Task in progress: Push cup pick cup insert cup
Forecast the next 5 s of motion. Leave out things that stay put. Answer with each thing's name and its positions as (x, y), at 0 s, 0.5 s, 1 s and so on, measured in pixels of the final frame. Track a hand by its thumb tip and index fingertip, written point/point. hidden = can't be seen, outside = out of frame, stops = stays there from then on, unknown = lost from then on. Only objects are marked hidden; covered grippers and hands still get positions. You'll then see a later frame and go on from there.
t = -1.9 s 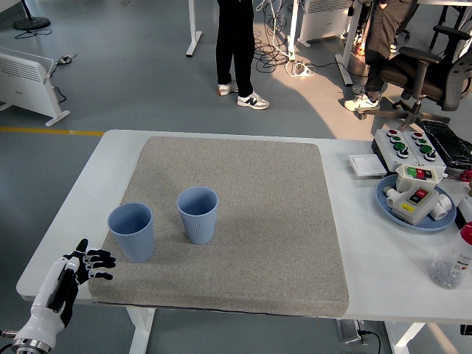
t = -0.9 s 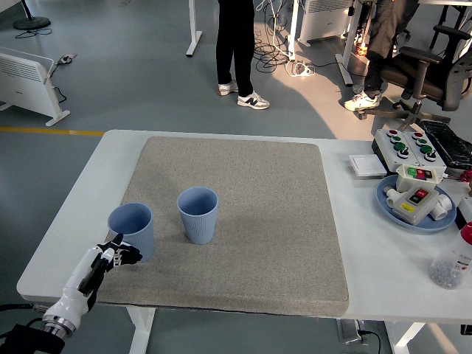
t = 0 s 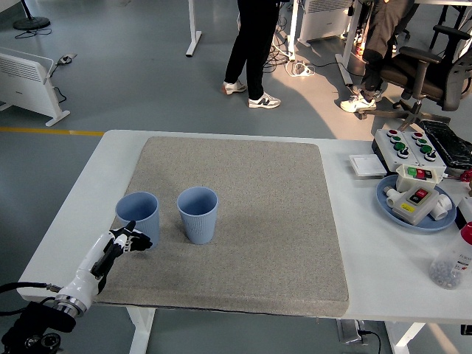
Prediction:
blue ribbed plastic cup: (139, 220) (144, 212) (145, 204) (147, 197) (148, 193) (150, 187) (151, 183) stops
black and white robot hand: (133, 223)/(149, 239) (144, 216)/(159, 232) (149, 207)/(164, 223) (147, 197)/(163, 211) (151, 195)/(165, 210) (153, 187)/(166, 202) (156, 183)/(168, 198) (153, 178)/(165, 193) (136, 163)/(151, 178) (175, 147)/(180, 146) (197, 195)/(208, 166)

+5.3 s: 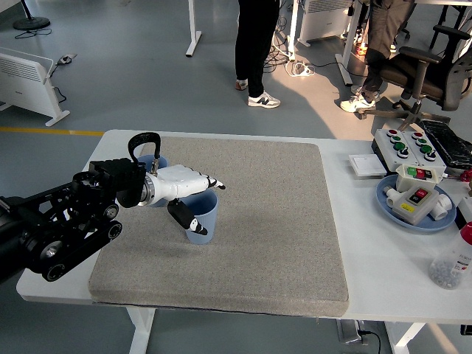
blue ribbed plastic cup: (198, 215) (197, 215) (195, 215) (180, 176) (160, 126) (146, 139) (144, 146) (146, 146) (150, 168) (151, 173) (150, 173)
black and white robot hand: (205, 232)/(223, 187) (197, 227)/(218, 188) (190, 228)/(212, 193) (177, 189)/(196, 152) (158, 140)/(173, 100) (145, 152)/(159, 114) (143, 159)/(156, 121) (145, 156)/(155, 119) (146, 158)/(157, 112) (166, 102)/(158, 59) (114, 38)/(124, 48)

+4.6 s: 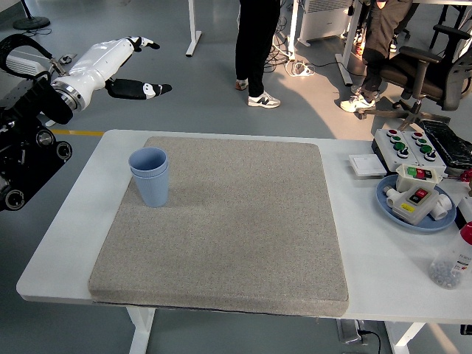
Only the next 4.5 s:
black and white robot hand: (170, 88)/(159, 46) (100, 26)/(116, 48) (43, 171)/(68, 179) (31, 195)/(59, 201) (77, 192)/(97, 190) (83, 192)/(100, 189) (78, 192)/(92, 190) (78, 193)/(95, 191) (75, 193)/(97, 191) (72, 192)/(96, 191)

